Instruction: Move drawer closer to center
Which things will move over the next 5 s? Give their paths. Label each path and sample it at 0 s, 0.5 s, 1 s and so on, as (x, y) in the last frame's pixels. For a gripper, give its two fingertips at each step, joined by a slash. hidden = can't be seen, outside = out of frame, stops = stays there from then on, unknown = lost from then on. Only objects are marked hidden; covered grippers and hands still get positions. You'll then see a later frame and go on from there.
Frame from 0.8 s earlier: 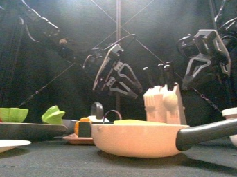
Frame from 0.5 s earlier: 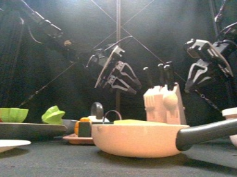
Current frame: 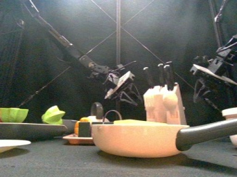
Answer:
pink tray: (93, 139) (93, 139) (93, 139) (93, 139) (93, 139) (93, 139) (92, 139) (87, 140) (84, 140) stops
orange toy pepper: (83, 127) (83, 127) (83, 127) (83, 127) (83, 127) (83, 127) (82, 128) (75, 128) (71, 128) stops
dark green caddy with metal loop: (100, 129) (100, 129) (100, 129) (100, 129) (100, 129) (100, 129) (99, 129) (94, 130) (91, 130) stops
white kettle with black handle: (96, 121) (96, 121) (96, 121) (96, 121) (96, 121) (96, 121) (93, 121) (90, 121) stops
gray bowl: (67, 127) (67, 127) (67, 127) (67, 127) (67, 127) (67, 127) (64, 126) (56, 127) (52, 127) stops
robot's left gripper: (134, 100)/(143, 94) (138, 107)/(147, 102) (134, 110)/(143, 105) (136, 111)/(143, 107) (141, 110)/(148, 106) (146, 105)/(153, 101) (153, 101)/(161, 96) (149, 97)/(156, 92) (141, 101)/(148, 96) (137, 102)/(144, 98) (133, 107)/(140, 102)
robot's right gripper: (193, 97)/(196, 98) (191, 102)/(194, 103) (189, 105)/(191, 106) (185, 106)/(188, 107) (179, 105)/(181, 106) (179, 105)/(182, 106) (181, 102)/(183, 103) (181, 100)/(184, 101) (182, 100)/(184, 101) (184, 100)/(187, 101) (189, 104)/(192, 105)

